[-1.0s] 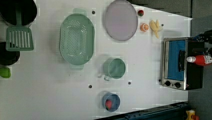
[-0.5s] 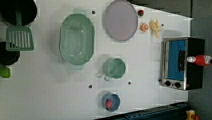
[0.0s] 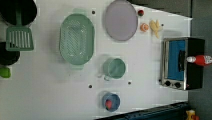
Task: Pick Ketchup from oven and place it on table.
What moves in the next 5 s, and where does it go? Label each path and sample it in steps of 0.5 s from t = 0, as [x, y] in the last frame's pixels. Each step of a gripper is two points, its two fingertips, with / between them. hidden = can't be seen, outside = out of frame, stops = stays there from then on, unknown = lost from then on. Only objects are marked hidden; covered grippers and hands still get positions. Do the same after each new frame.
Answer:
red ketchup bottle: [201, 60] [201, 60] [201, 60] [201, 60] [201, 61] [201, 61] [201, 58] [204, 49] [202, 42] [177, 46] [155, 57]
black robot gripper: outside outside outside outside outside outside [204, 56]/[203, 67] outside outside [170, 39]/[183, 51] [151, 50]/[163, 60]

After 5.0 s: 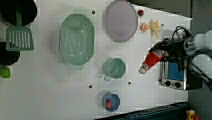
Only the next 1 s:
red ketchup bottle: [153, 58] [144, 61] [139, 65]
black robot gripper: [149, 51]/[161, 60] [141, 55]/[151, 63] [138, 58]/[147, 68]

